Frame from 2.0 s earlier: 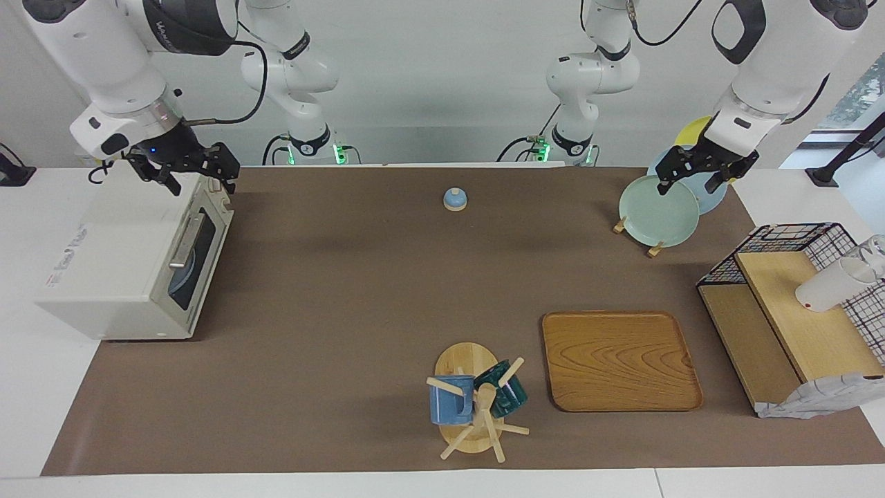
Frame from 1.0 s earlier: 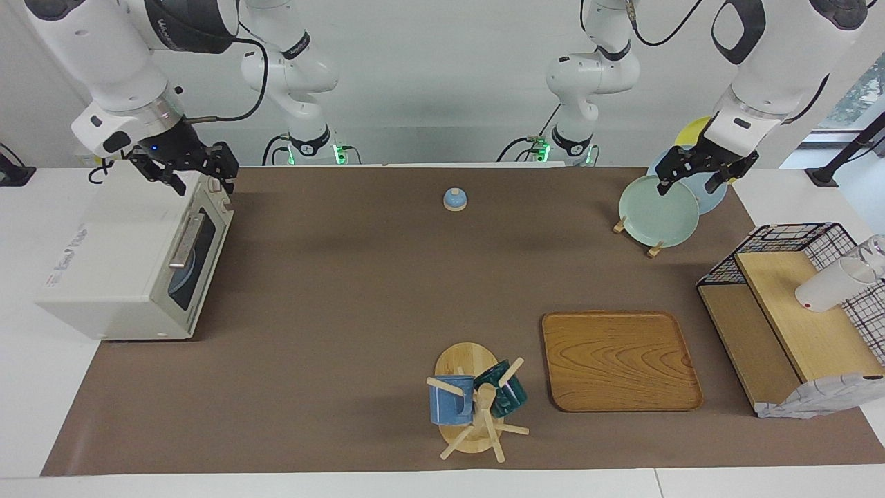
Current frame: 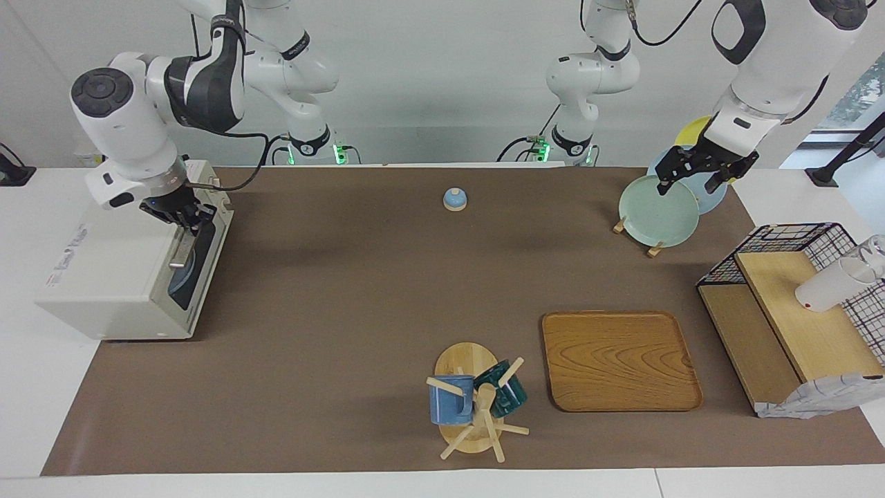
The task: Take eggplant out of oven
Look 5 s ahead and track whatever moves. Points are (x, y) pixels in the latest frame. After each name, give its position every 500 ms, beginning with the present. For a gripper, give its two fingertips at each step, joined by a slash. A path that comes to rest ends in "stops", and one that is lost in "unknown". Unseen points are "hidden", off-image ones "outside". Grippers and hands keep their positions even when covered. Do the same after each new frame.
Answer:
oven door with glass window: (192, 261) (192, 261) (195, 261) (208, 264) (236, 273) (239, 277) stops
robot's right gripper: (193, 232)/(193, 232) (191, 237)/(192, 237) (198, 239)/(198, 239) (237, 253)/(237, 253) (270, 278)/(270, 278) (277, 287)/(278, 287) (283, 292)/(283, 292) (287, 287)/(287, 287) (236, 263)/(266, 267) (227, 261)/(253, 264) (229, 264)/(249, 265)

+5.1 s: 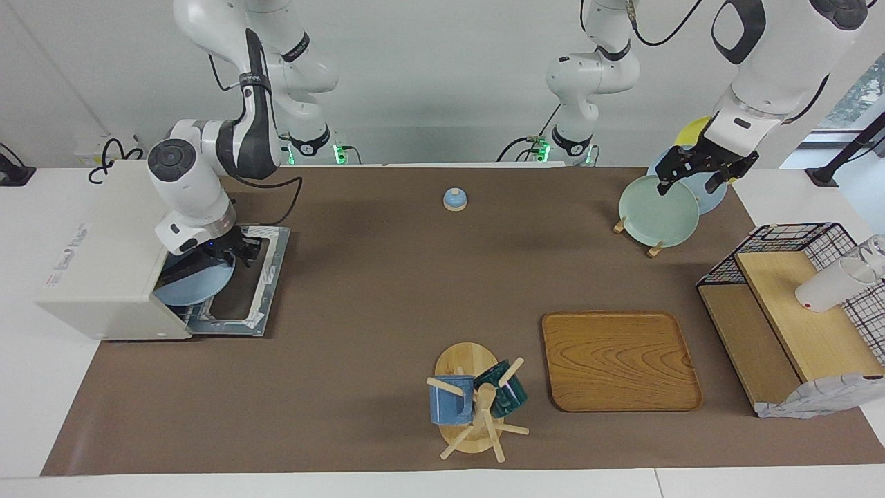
light blue plate: (196, 270) (200, 269) (226, 271) (273, 263) (348, 251) (432, 253) (453, 253) (465, 259) stops
dark purple eggplant: (194, 264) (197, 263) (226, 267) (273, 259) (347, 246) (432, 247) (453, 248) (462, 255) stops
robot's left gripper: (665, 191)/(709, 189) (665, 191)/(709, 189) (665, 191)/(709, 189) (665, 191)/(709, 189) (666, 192)/(710, 189) (669, 193)/(713, 190) (670, 194)/(714, 191) (671, 194)/(715, 191) (666, 201)/(707, 193) (613, 215)/(638, 192) (559, 229)/(562, 197)
robot's right gripper: (231, 264)/(248, 264) (233, 262)/(234, 262) (267, 259)/(268, 259) (337, 246)/(338, 246) (425, 256)/(427, 257) (474, 249)/(475, 250) (496, 250)/(497, 250) (491, 260)/(507, 262) (400, 260)/(402, 260) (305, 265)/(305, 265) (293, 280)/(293, 280)

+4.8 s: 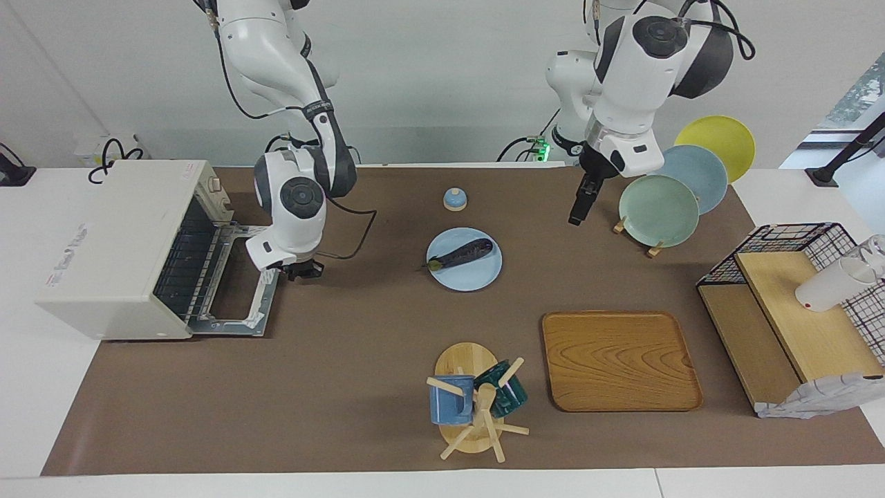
oven door with glass window: (241, 279) (241, 279) (241, 279) (232, 272) (208, 263) (193, 261) stops
dark purple eggplant: (463, 255) (463, 255) (463, 255) (463, 255) (463, 255) (463, 255) (464, 252) (490, 249) (561, 265) (631, 311) (635, 348)
robot's left gripper: (579, 223)/(590, 193) (532, 249)/(526, 215) (486, 265)/(476, 233) (470, 273)/(458, 243) (467, 272)/(454, 244) (464, 270)/(455, 248) (463, 265)/(459, 255) (505, 260)/(506, 249) (584, 283)/(591, 273) (624, 311)/(635, 305) (627, 359)/(639, 354)
robot's right gripper: (292, 277)/(292, 277) (291, 279)/(292, 280) (280, 279)/(281, 279) (268, 275)/(269, 275) (208, 247)/(208, 247) (188, 240)/(189, 240) (194, 214)/(195, 214) (184, 213)/(222, 213) (173, 204)/(225, 203) stops

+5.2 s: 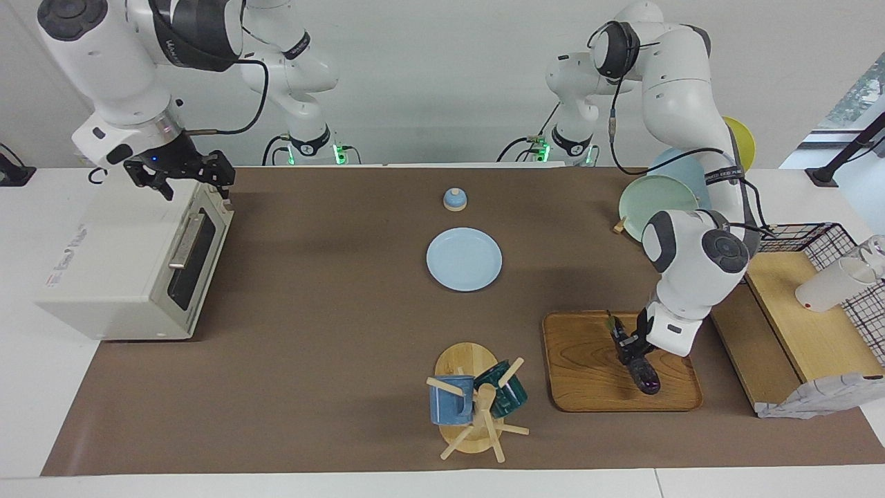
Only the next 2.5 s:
robot's left gripper: (627, 361)/(639, 357) (618, 360)/(643, 354) (646, 330)/(680, 319) (677, 233)/(717, 223) (664, 188)/(705, 180) (657, 186)/(699, 180)

